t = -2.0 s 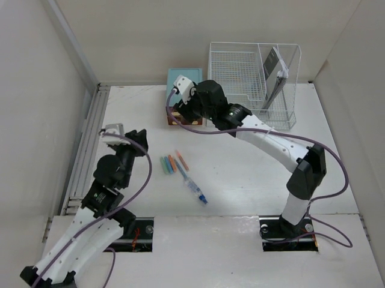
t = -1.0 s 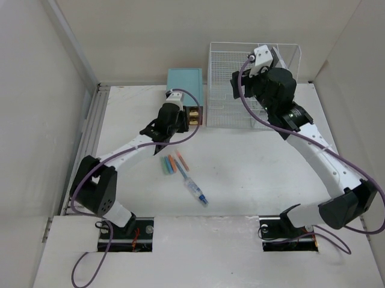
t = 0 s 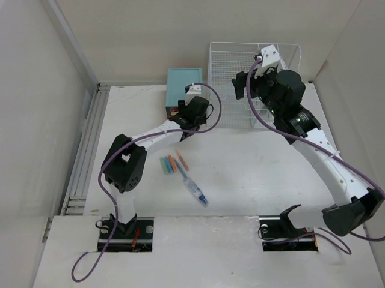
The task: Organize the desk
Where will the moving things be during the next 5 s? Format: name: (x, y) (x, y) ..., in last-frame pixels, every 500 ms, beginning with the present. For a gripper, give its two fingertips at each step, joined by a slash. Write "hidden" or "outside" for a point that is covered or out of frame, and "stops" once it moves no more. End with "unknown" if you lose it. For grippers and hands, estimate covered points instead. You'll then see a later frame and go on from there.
robot's left gripper: (187, 114)/(198, 114) (187, 114)/(198, 114) (189, 114)/(197, 114) (189, 121)/(196, 120) (189, 136)/(197, 135) (180, 141)/(200, 138) (160, 125)/(179, 124) (121, 130)/(143, 126) (116, 131)/(139, 126) stops
robot's right gripper: (233, 78)/(254, 70) (233, 78)/(253, 70) (232, 79)/(253, 70) (231, 81)/(251, 72) (230, 81)/(250, 72) (229, 82)/(249, 73) (238, 96)/(249, 83) (204, 173)/(204, 161) (188, 176)/(192, 167) (188, 183)/(195, 174) (188, 185)/(194, 178)

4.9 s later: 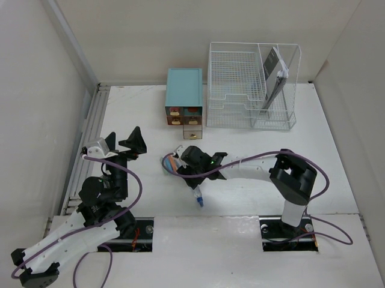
clear spray bottle with blue cap: (197, 192) (199, 195) (202, 194) (200, 183) (199, 123) (191, 114) (183, 112) (189, 112) (191, 117) (192, 119) (192, 122)
robot's right gripper: (188, 184)/(195, 177) (188, 189)/(194, 182) (189, 190)/(192, 185) (183, 180)/(185, 174) (185, 121)/(187, 114) (180, 112)/(180, 105) (173, 111)/(172, 105) (179, 110)/(178, 104) (182, 118)/(181, 112) (182, 124)/(180, 118) (182, 128)/(180, 121)

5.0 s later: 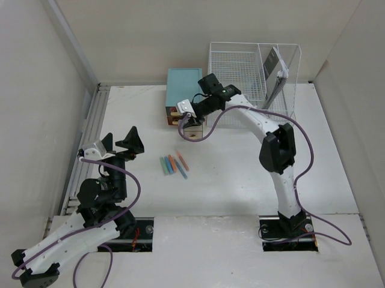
clear drawer with gold knob: (193, 128) (194, 129) (194, 129) (194, 129) (194, 129) (195, 129) (195, 129) (194, 128) hidden (194, 119) hidden
robot's right gripper: (182, 128)/(180, 121) (184, 129)/(180, 119) (180, 126)/(180, 126) (177, 129)/(177, 129) (177, 129)/(177, 129) (184, 131)/(184, 131) (183, 134)/(183, 134) (190, 143)/(190, 143) (194, 136)/(194, 136) (192, 119)/(192, 119) (192, 113)/(192, 113)

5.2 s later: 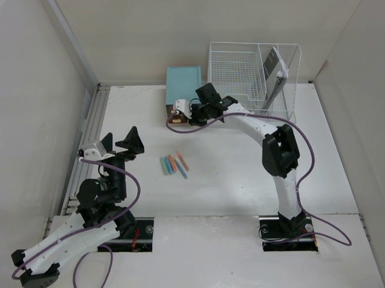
robot's left gripper: (111, 132)/(134, 126) (145, 118)/(170, 116) (162, 119)/(178, 118) (168, 118)/(181, 117) (171, 118)/(184, 116) (170, 122)/(182, 121) (170, 122)/(182, 121) (171, 121)/(182, 120) (172, 120)/(182, 120) (173, 121)/(180, 120) (172, 125)/(179, 125)
robot's right gripper: (190, 125)/(190, 125) (203, 94)/(218, 74) (227, 89)/(234, 83) (231, 87)/(238, 80) (229, 90)/(236, 83) stops

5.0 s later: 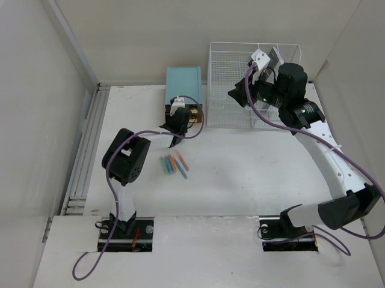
robot's left gripper: (172, 125)/(179, 124) (170, 135)/(177, 134) (170, 142)/(178, 141) (167, 144)/(183, 143) (168, 132)/(187, 130) (119, 127)/(141, 120) (103, 132)/(125, 122) stops
robot's right gripper: (228, 92)/(234, 85) (227, 92)/(234, 86) (226, 93)/(232, 87) (226, 93)/(232, 87) (226, 96)/(226, 96) (185, 148)/(185, 147) (180, 158)/(180, 157) (180, 159)/(181, 158) (180, 161)/(182, 159) (181, 158)/(181, 157) (170, 133)/(171, 132)

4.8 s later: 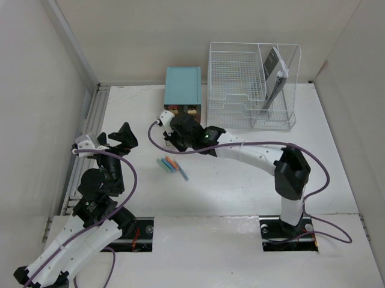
orange highlighter: (172, 163) (172, 163) (172, 163) (172, 163) (172, 163) (172, 163) (172, 163) (172, 163) hidden (164, 170) (163, 171)
blue highlighter: (168, 165) (168, 165) (168, 165) (168, 165) (168, 165) (168, 165) (168, 165) (168, 165) (168, 165) (161, 172) (157, 177)
green highlighter: (164, 166) (164, 166) (164, 166) (164, 166) (164, 166) (164, 166) (164, 166) (164, 166) (164, 166) (154, 175) (142, 185)
robot's right gripper: (174, 143)/(174, 142) (166, 123)/(166, 122) (172, 117)/(172, 116) (173, 123)/(174, 123) (173, 127)/(175, 125) (172, 128)/(175, 126) (180, 152)/(182, 149) (186, 174)/(188, 171) (181, 175)/(183, 172) stops

